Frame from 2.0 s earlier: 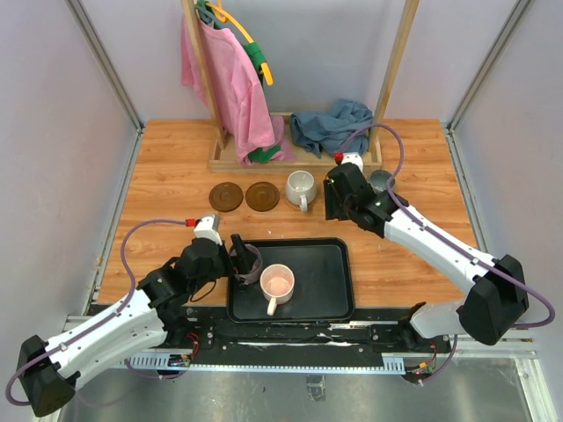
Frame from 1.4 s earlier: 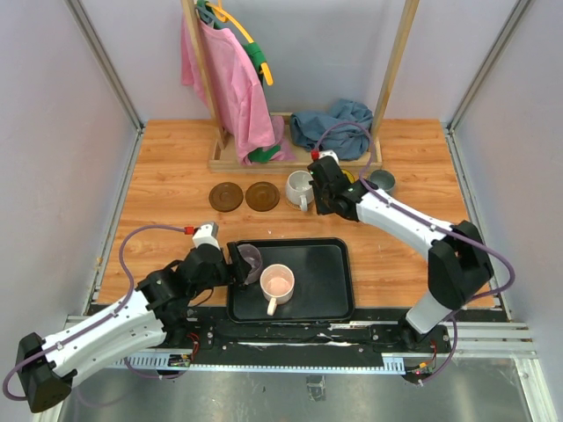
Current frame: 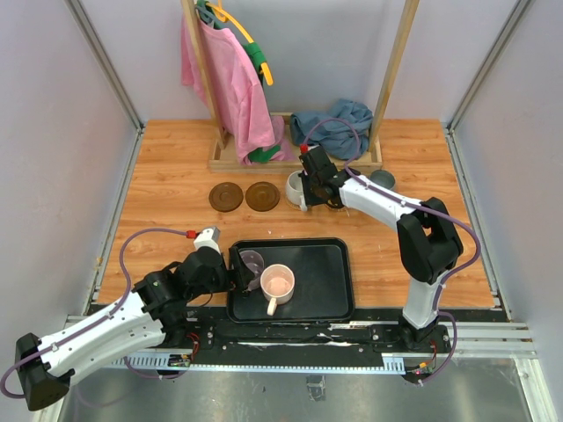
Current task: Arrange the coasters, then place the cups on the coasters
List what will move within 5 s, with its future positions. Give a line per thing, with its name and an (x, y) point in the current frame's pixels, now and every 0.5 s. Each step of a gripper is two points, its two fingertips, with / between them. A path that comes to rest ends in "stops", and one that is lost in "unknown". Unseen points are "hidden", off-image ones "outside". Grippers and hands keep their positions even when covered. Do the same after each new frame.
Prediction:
translucent purple mug: (249, 269) (249, 269) (249, 269) (249, 269) (249, 269) (249, 269) (249, 268) (248, 264) (249, 258) (249, 244) (244, 214)
robot's left gripper: (228, 277)/(253, 274) (228, 278)/(253, 274) (228, 278)/(253, 275) (229, 278)/(254, 274) (231, 269)/(258, 266) (226, 283)/(253, 278) (229, 290)/(251, 287) (235, 285)/(249, 285) (246, 280)/(249, 280) (248, 260)/(252, 260) (237, 232)/(241, 232)
robot's right gripper: (309, 201)/(309, 201) (308, 201)/(308, 201) (305, 203)/(305, 203) (305, 203)/(306, 203) (320, 207)/(324, 207) (328, 212)/(338, 211) (331, 216)/(339, 215) (335, 215)/(342, 214) (335, 218)/(343, 217) (336, 218)/(343, 217) (340, 215)/(348, 214)

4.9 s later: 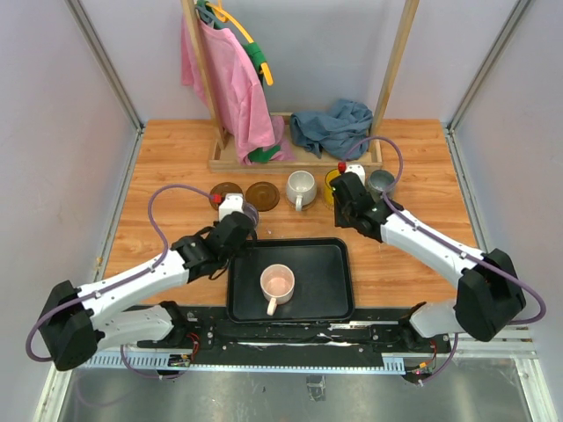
translucent purple mug: (244, 221) (245, 187) (254, 183) (260, 184) stops
robot's left gripper: (241, 240)/(245, 240) (242, 206)/(246, 206) (252, 201)/(256, 201) (257, 200)/(260, 200) (258, 202)/(262, 202) (258, 204)/(261, 203) (252, 200)/(270, 198) (243, 186)/(268, 184) (233, 231)/(260, 232) (251, 270)/(278, 277) (253, 292)/(280, 303)
robot's right gripper: (339, 216)/(346, 216) (354, 206)/(361, 206) (358, 208)/(365, 208) (357, 208)/(365, 209) (356, 210)/(363, 210) (354, 212)/(361, 212) (353, 212)/(360, 212) (352, 213)/(360, 213) (340, 216)/(354, 215) (330, 220)/(354, 217) (333, 223)/(358, 220)

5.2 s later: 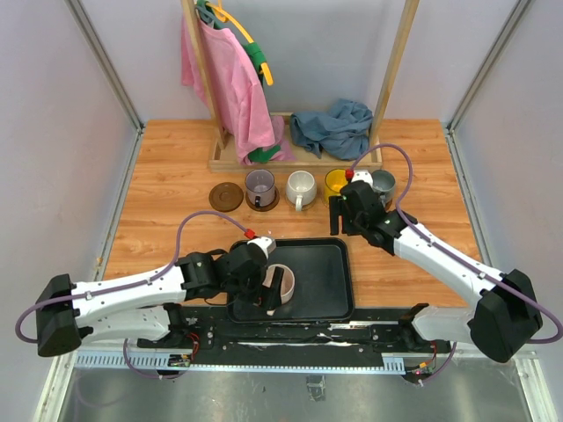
pink mug: (277, 286) (274, 281) (271, 275) (267, 269) (253, 250) (237, 227) (220, 206) (211, 190) (220, 175) (223, 178) (222, 182)
robot's left gripper: (254, 292)/(281, 303) (251, 291)/(272, 299) (250, 287)/(269, 293) (262, 289)/(265, 290) (257, 278)/(261, 280) (246, 253)/(250, 253) (217, 223)/(221, 223) (210, 209)/(214, 208) (222, 190)/(225, 190) (223, 194)/(226, 194) (221, 197)/(225, 197)
robot's right gripper: (333, 223)/(359, 221) (333, 224)/(359, 221) (331, 223)/(357, 221) (329, 222)/(355, 220) (329, 223)/(355, 221) (330, 223)/(356, 220) (333, 224)/(360, 220) (346, 216)/(377, 214) (351, 217)/(382, 215) (350, 219)/(382, 217) (350, 222)/(381, 220)

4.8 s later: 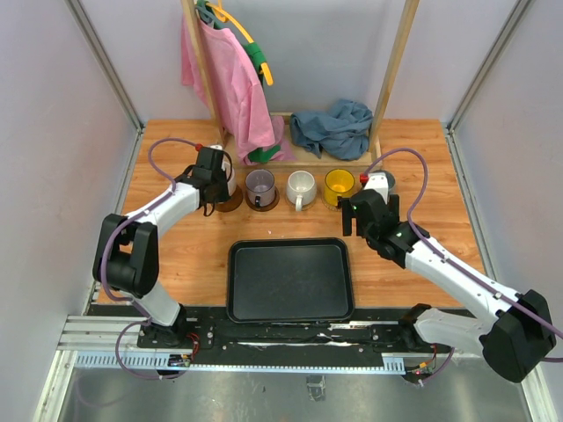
robot's left gripper: (221, 196)/(224, 196) (222, 198)/(226, 197) (223, 201)/(226, 200) (223, 203)/(226, 203) (219, 203)/(229, 201) (212, 204)/(234, 200) (207, 209)/(230, 205) (201, 210)/(225, 206) (201, 209)/(225, 205) (196, 202)/(222, 197) (180, 206)/(208, 198)
robot's right gripper: (350, 221)/(382, 219) (348, 223)/(380, 221) (347, 226)/(378, 223) (345, 226)/(376, 224) (345, 227)/(376, 225) (345, 228)/(376, 226) (343, 229)/(373, 227) (342, 231)/(372, 228) (341, 231)/(372, 228) (351, 225)/(383, 224) (391, 212)/(427, 221)

